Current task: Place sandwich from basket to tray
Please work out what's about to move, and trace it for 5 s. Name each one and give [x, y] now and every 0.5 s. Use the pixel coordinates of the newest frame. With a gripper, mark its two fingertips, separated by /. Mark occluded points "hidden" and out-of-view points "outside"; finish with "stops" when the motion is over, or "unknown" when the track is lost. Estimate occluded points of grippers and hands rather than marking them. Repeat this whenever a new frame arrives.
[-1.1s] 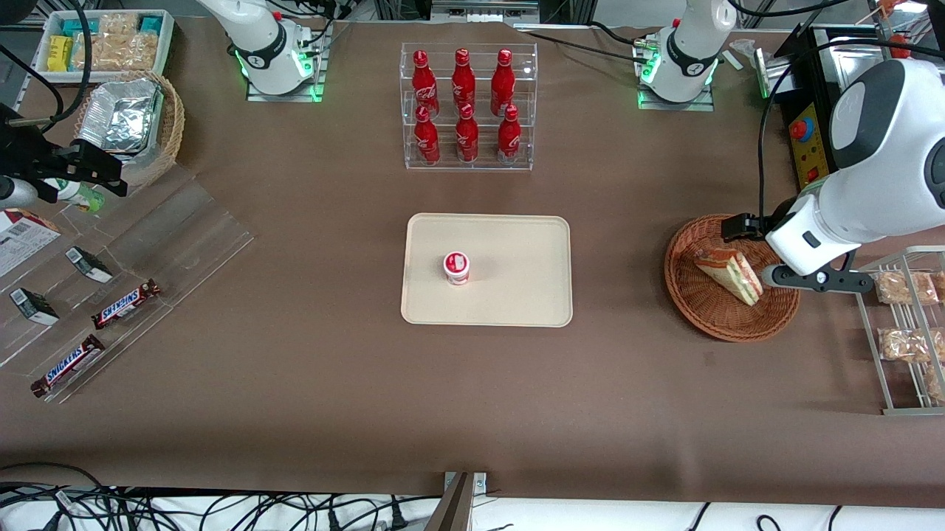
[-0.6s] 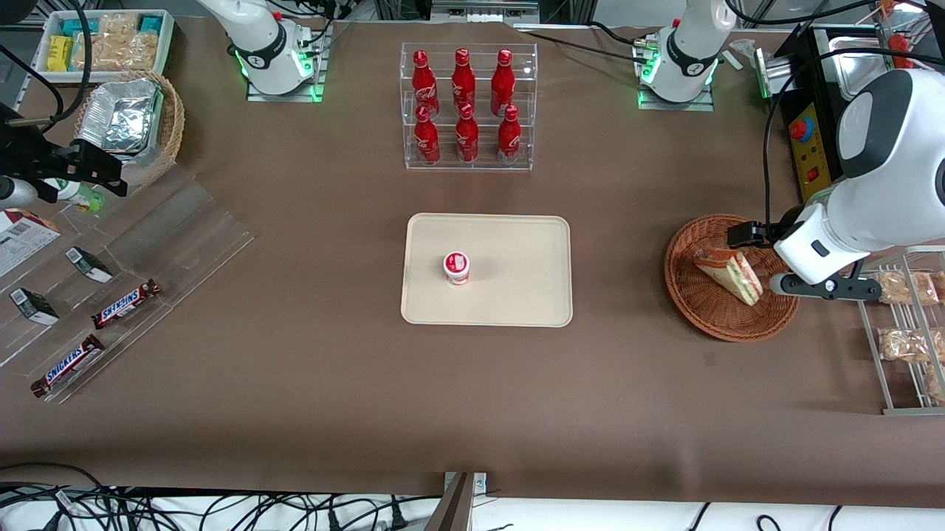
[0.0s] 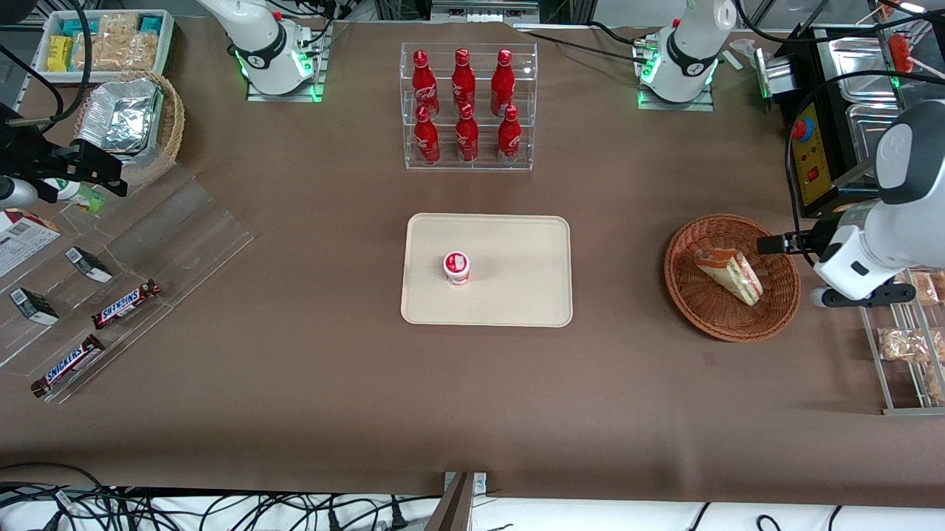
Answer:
wrapped triangular sandwich: [731, 274] [731, 274] [731, 274] [731, 274] [731, 273] [731, 272] [717, 265] [653, 253] [604, 253] [562, 260] [544, 261]
gripper: [760, 246]/[811, 242] [762, 264]/[804, 244] [730, 272]/[763, 248] [721, 275]/[750, 249] [721, 276]/[743, 253] [725, 269]/[734, 259] [714, 254]/[727, 245] [638, 230]/[654, 224] [571, 225]/[587, 223] [543, 238]/[558, 237] [531, 242]/[546, 242]

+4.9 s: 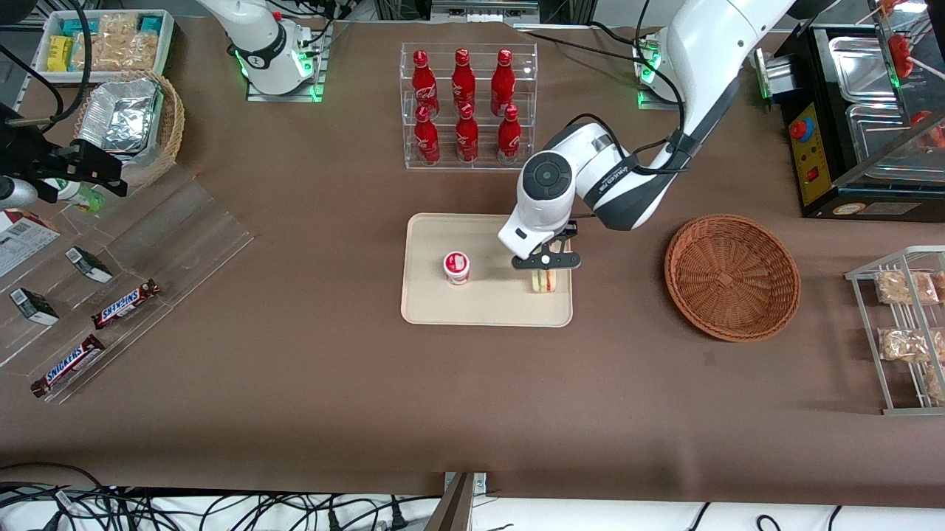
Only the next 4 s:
gripper: [533, 243]/[548, 242] [530, 244]/[544, 243] [520, 248]/[535, 247] [521, 249]/[537, 248] [515, 255]/[550, 251] [534, 264]/[576, 256] [574, 275]/[619, 262] [641, 268]/[693, 261] [711, 269]/[765, 271]

